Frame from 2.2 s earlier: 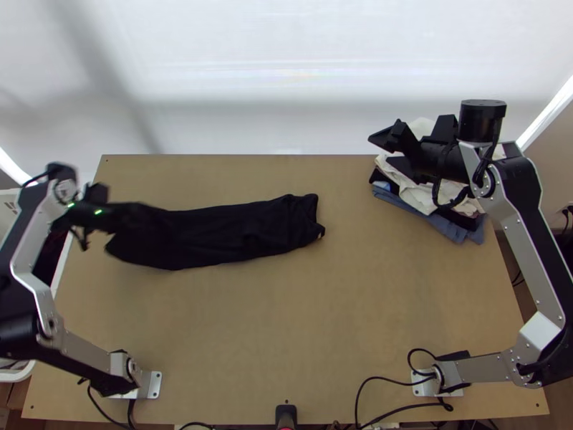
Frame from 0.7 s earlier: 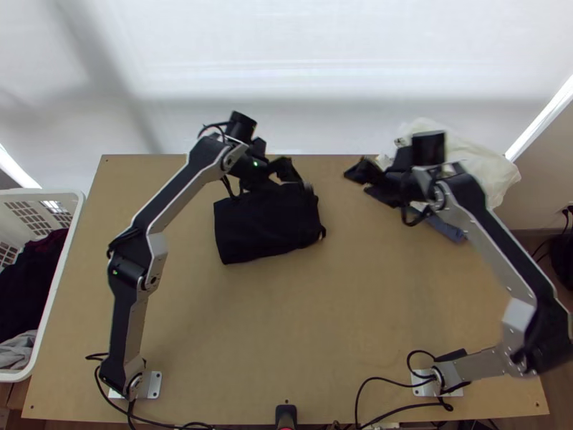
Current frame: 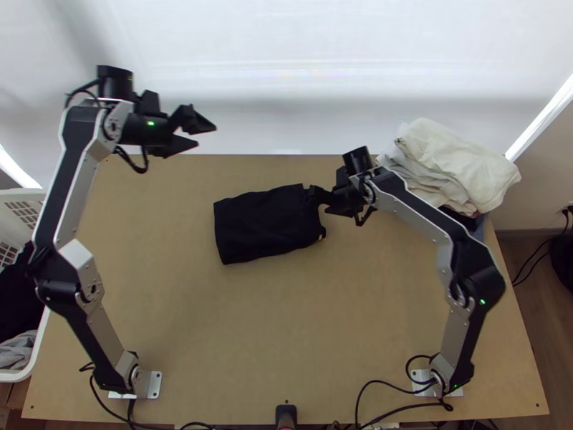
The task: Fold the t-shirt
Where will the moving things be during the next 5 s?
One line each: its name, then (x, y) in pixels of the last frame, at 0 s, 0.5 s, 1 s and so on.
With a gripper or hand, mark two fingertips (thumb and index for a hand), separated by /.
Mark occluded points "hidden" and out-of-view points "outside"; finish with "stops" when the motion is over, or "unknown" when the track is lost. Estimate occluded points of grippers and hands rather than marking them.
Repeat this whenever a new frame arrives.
black garment: (268, 224) (268, 224) (257, 227) (333, 152) (415, 82) (440, 88) (444, 109) (450, 136) (453, 143) (455, 145) (457, 147)
robot's left gripper: (207, 134)/(207, 134) (182, 128)/(182, 128) (156, 124)/(156, 124) (138, 124)/(138, 124) (129, 130)/(129, 130) stops
robot's right gripper: (313, 205)/(313, 205) (304, 212)/(304, 212) (280, 217)/(280, 217) (328, 132)/(328, 132) (436, 47)/(436, 47) (468, 50)/(468, 50) (469, 77)/(469, 77) (482, 122)/(482, 122) (544, 145)/(544, 145) (491, 90)/(491, 90) (505, 139)/(505, 139)

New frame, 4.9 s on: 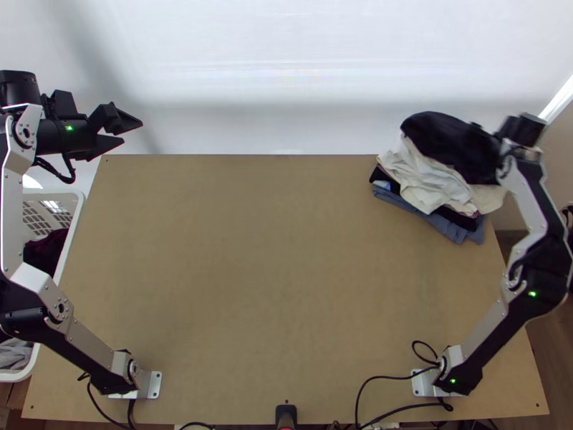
black garment: (457, 147) (457, 147) (457, 147) (456, 150) (455, 151) (454, 153) (453, 154) (458, 151) (454, 155) stops
small white device: hidden hidden (426, 425) (428, 428) (420, 420) (420, 416) (433, 420) (444, 424) hidden hidden hidden
human hand: outside outside (419, 429)/(427, 424) outside (401, 422)/(411, 409) (407, 424)/(419, 413) (418, 428)/(433, 418) (434, 429)/(444, 422) outside outside outside
robot's left gripper: (133, 130)/(133, 130) (133, 130)/(133, 130) (130, 129)/(130, 129) (128, 129)/(128, 129) (127, 128)/(127, 128) (121, 128)/(121, 128) (121, 128)/(121, 128) (121, 128)/(121, 128) (115, 126)/(115, 126) (30, 82)/(30, 82) outside
robot's right gripper: (491, 131)/(491, 131) (526, 115)/(526, 115) (479, 98)/(479, 98) (462, 132)/(462, 132) (467, 97)/(467, 97) (433, 117)/(433, 117) (453, 110)/(453, 110) (490, 124)/(490, 124) (491, 119)/(491, 119) outside outside

